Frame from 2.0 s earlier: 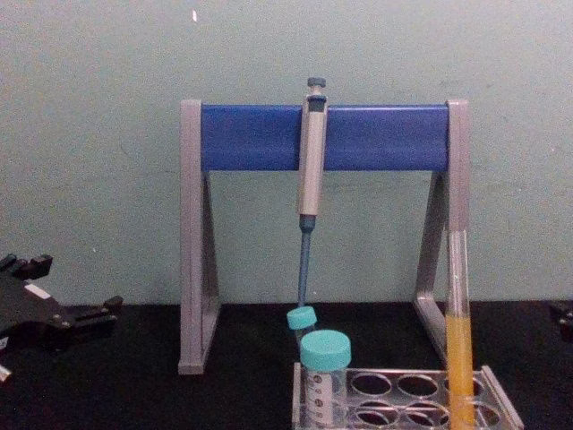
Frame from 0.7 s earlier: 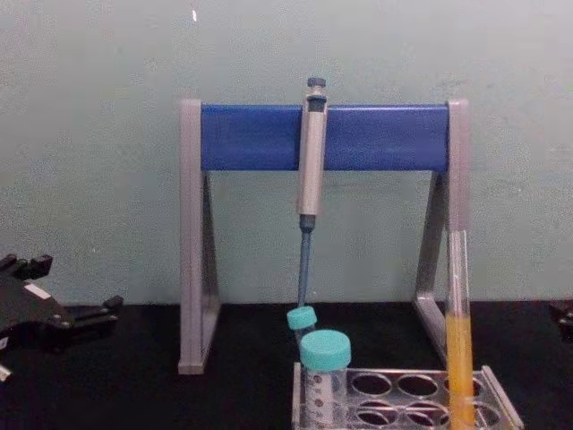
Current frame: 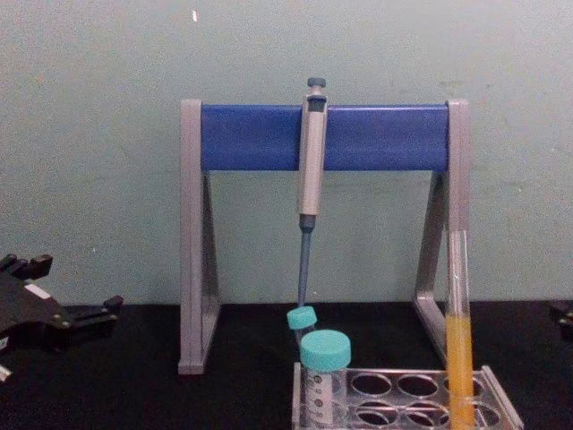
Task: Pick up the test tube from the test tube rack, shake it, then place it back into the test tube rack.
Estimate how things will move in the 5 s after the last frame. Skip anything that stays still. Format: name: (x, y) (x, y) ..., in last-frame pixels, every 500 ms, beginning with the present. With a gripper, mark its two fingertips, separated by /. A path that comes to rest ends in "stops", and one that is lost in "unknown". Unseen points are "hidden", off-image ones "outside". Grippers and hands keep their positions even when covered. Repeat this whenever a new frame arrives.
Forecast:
glass test tube with orange liquid: (459, 344) (459, 344) (459, 344) (459, 344) (459, 344) (459, 344) (459, 344) (459, 344) (460, 343) (459, 338) (474, 318)
robot's right gripper: (559, 309)/outside (559, 310)/outside (546, 329)/outside (501, 358)/(563, 326) (445, 343)/(505, 321) (417, 331)/(478, 313) (415, 331)/(476, 314) (426, 326)/(463, 316) (440, 323)/(455, 319) (438, 319)/(453, 315) (455, 302)/(471, 297)

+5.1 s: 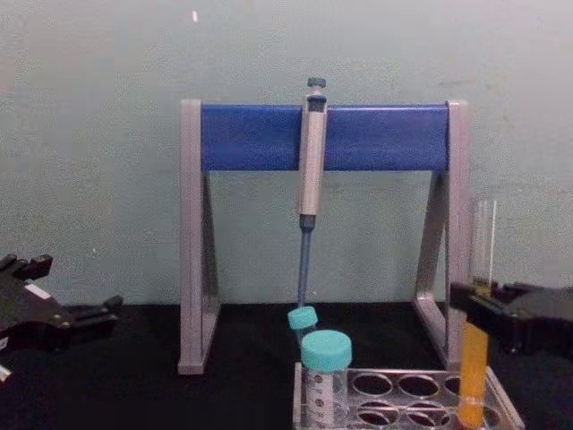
glass test tube with orange liquid: (477, 314) (455, 276) (432, 239) (410, 202) (465, 202) (452, 232) (397, 219) (442, 224) (475, 236) (425, 243) (395, 222)
robot's right gripper: (458, 293)/(473, 289) (462, 236)/(478, 231) (437, 189)/(452, 184) (392, 184)/(407, 180) (446, 185)/(461, 181) (430, 212)/(446, 207) (379, 200)/(394, 196) (426, 202)/(441, 198) (466, 221)/(481, 216) (399, 225)/(414, 220) (372, 200)/(387, 196)

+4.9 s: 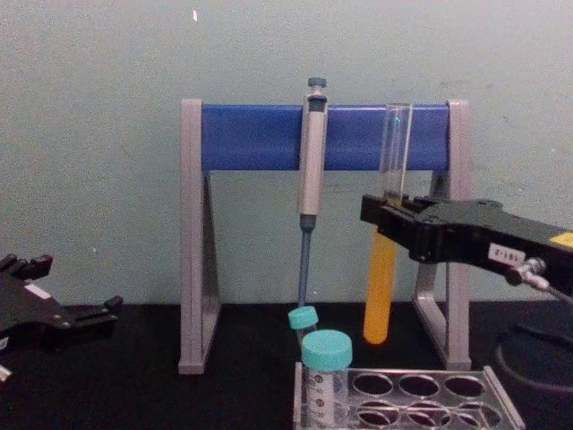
glass test tube with orange liquid: (387, 224) (429, 213) (482, 222) (445, 235) (425, 232) (431, 219) (437, 206) (440, 203) (440, 203) (438, 204) (448, 209)
robot's right gripper: (369, 205)/(384, 201) (413, 192)/(428, 188) (469, 202)/(485, 198) (436, 225)/(451, 220) (372, 205)/(388, 200) (402, 185)/(418, 181) (423, 185)/(438, 182) stops

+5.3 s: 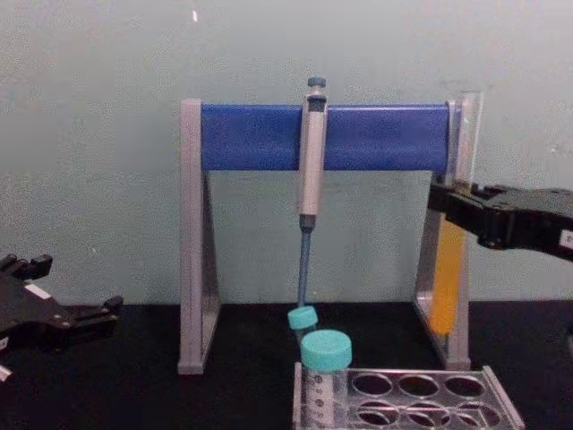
glass test tube with orange liquid: (456, 213) (465, 235) (475, 256) (482, 279) (478, 306) (473, 330) (471, 344) (471, 346) (466, 345) stops
robot's right gripper: (438, 194)/(454, 191) (466, 221)/(482, 218) (470, 247)/(486, 243) (463, 259)/(479, 255) (460, 287)/(475, 283) (455, 313)/(470, 309) (451, 329)/(467, 325) (451, 330)/(467, 325) (434, 335)/(479, 321) (424, 337)/(490, 317) (473, 339)/(542, 317)

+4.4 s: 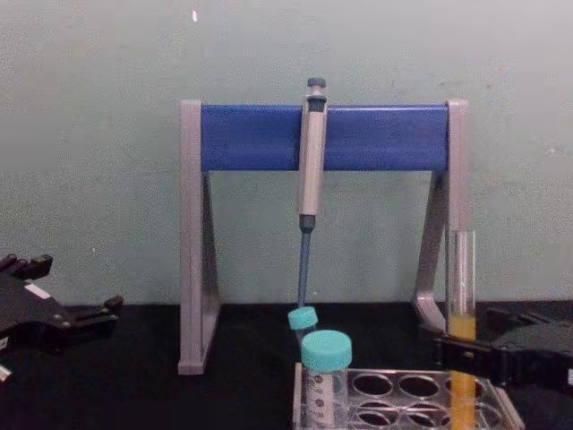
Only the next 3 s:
robot's right gripper: (424, 338)/(490, 318) (456, 339)/(523, 317) (543, 342)/outside (530, 374)/outside (525, 386)/outside stops

